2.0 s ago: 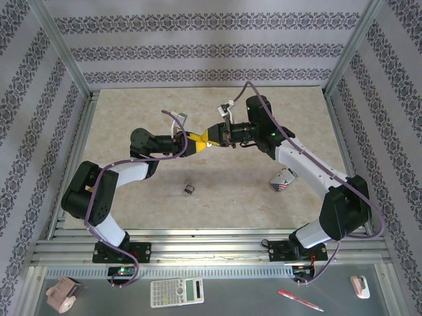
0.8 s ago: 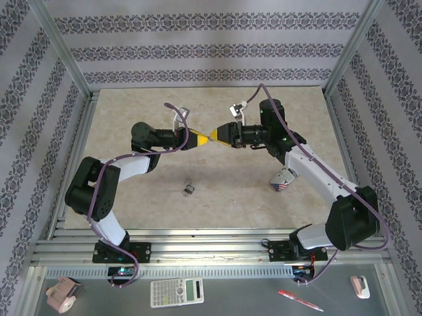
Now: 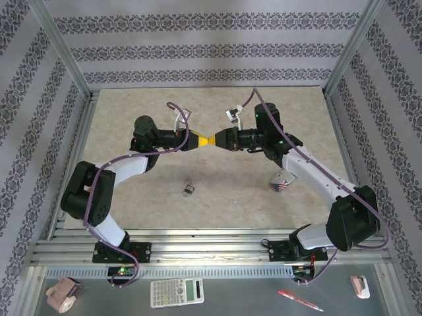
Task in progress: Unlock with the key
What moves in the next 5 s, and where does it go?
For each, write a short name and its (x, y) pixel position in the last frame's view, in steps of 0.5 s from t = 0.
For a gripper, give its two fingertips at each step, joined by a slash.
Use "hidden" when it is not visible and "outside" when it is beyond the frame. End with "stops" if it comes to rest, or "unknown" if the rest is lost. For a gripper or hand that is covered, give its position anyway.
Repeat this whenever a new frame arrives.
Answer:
small silver key: (208, 140) (206, 140) (209, 144) (212, 149) (215, 154) (215, 157) (213, 158) (212, 159) (211, 160) (210, 162) (209, 163)
robot's left gripper: (208, 141)/(208, 141) (199, 133)/(198, 134) (131, 118)/(147, 114) (95, 176)/(112, 163) (94, 202)/(103, 182) (94, 205)/(100, 186) (90, 198)/(96, 182) (93, 187)/(100, 178) (96, 185)/(107, 175) (99, 188)/(108, 180) (94, 184)/(106, 173)
robot's right gripper: (209, 142)/(210, 142) (209, 142)/(209, 142) (212, 146)/(212, 146) (213, 150)/(213, 150) (218, 156)/(218, 156) (218, 160)/(219, 160) (216, 161)/(216, 161) (215, 161)/(215, 161) (213, 163)/(214, 163) stops

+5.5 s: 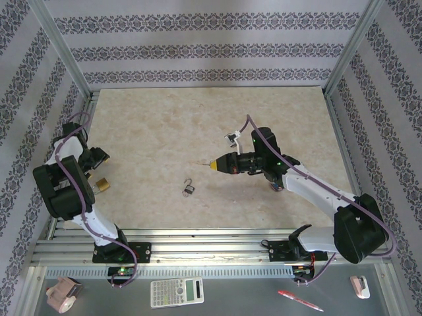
small silver key: (208, 165) (209, 165) (210, 164) (210, 163) (210, 163) (210, 163) (210, 163) (210, 163) (207, 162) (200, 159) (181, 151)
brass padlock: (100, 186) (101, 186) (102, 185) (102, 184) (101, 184) (101, 183) (102, 183) (103, 183) (108, 176) (119, 161) (143, 139)
robot's left gripper: (92, 174)/(104, 162) (102, 192)/(113, 172) (105, 194)/(113, 174) (99, 190)/(107, 171) (96, 186)/(105, 168) (94, 184)/(106, 168) (95, 186)/(108, 172) (97, 188)/(108, 178) (100, 186)/(106, 180) (119, 163)/(120, 155) (145, 140)/(143, 132)
robot's right gripper: (211, 166)/(211, 166) (211, 167)/(211, 167) (213, 165)/(213, 165) (213, 164)/(213, 164) (213, 165)/(213, 165) (213, 165)/(213, 165) (213, 165)/(213, 165) (213, 165)/(213, 165) (213, 165)/(213, 165) (202, 160)/(202, 160) (184, 153)/(185, 153)

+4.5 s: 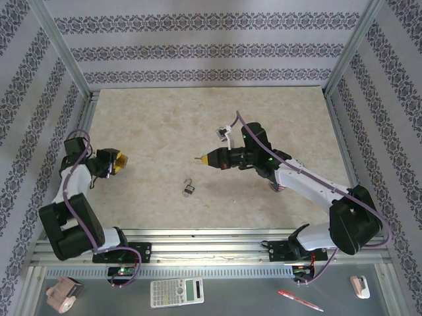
small silver key: (200, 159) (181, 151) (178, 144) (176, 140) (176, 139) (176, 139) (178, 140) stops
brass padlock: (119, 161) (143, 139) (158, 134) (161, 134) (162, 136) (163, 137) (165, 138) (166, 137) (166, 136) (167, 136) (170, 135)
robot's left gripper: (119, 164)/(120, 155) (144, 141)/(142, 133) (160, 135)/(158, 127) (163, 136)/(161, 127) (165, 138)/(162, 129) (165, 138)/(162, 130) (167, 140)/(165, 132) (169, 140)/(166, 132) (168, 138)/(166, 130) (172, 142)/(170, 134) (173, 138)/(172, 130)
robot's right gripper: (203, 160)/(203, 160) (184, 154)/(185, 153) (180, 146)/(181, 146) (178, 143)/(178, 142) (177, 140)/(177, 140) (177, 141)/(177, 141) (178, 143)/(178, 143) (179, 144)/(179, 144) (178, 142)/(178, 142) (178, 145)/(178, 145) (178, 141)/(179, 141)

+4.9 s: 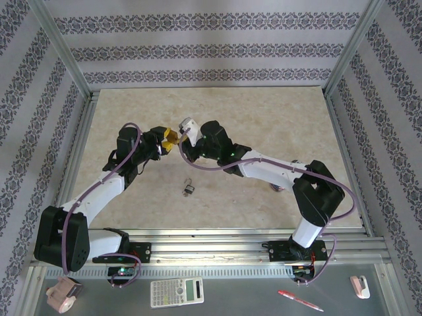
small silver key: (180, 140) (182, 134) (184, 127) (186, 144) (185, 159) hidden hidden hidden (156, 181) (151, 186) (157, 186)
brass padlock: (169, 137) (173, 128) (176, 118) (184, 133) (190, 147) (193, 151) (194, 154) hidden hidden (155, 178) (160, 177)
robot's left gripper: (172, 139)/(170, 131) (175, 126)/(174, 119) (176, 118)/(176, 112) (176, 132)/(181, 129) (186, 150)/(193, 152) (188, 151)/(195, 155) (191, 155)/(198, 159) (176, 163)/(184, 166) (149, 168)/(157, 170) (151, 177)/(159, 178) (157, 176)/(169, 178)
robot's right gripper: (178, 143)/(178, 143) (181, 131)/(181, 131) (182, 125)/(183, 125) (198, 136)/(206, 135) (192, 141)/(199, 140) (197, 146)/(202, 145) (196, 146)/(205, 143) (220, 145)/(236, 142) (227, 154)/(243, 151) (232, 153)/(248, 149) (238, 151)/(255, 149)

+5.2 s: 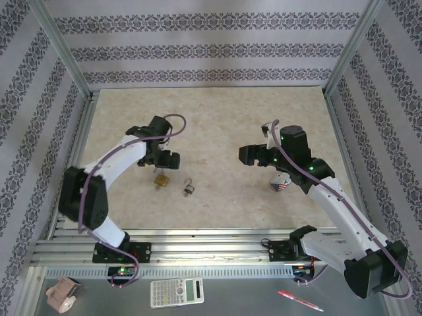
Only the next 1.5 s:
robot's left gripper: (151, 164)/(173, 166) (108, 160)/(133, 155) (109, 154)/(133, 151) (121, 155)/(143, 154)
robot's right gripper: (240, 150)/(258, 149) (277, 154)/(300, 157) (276, 148)/(299, 150) (280, 142)/(303, 145)

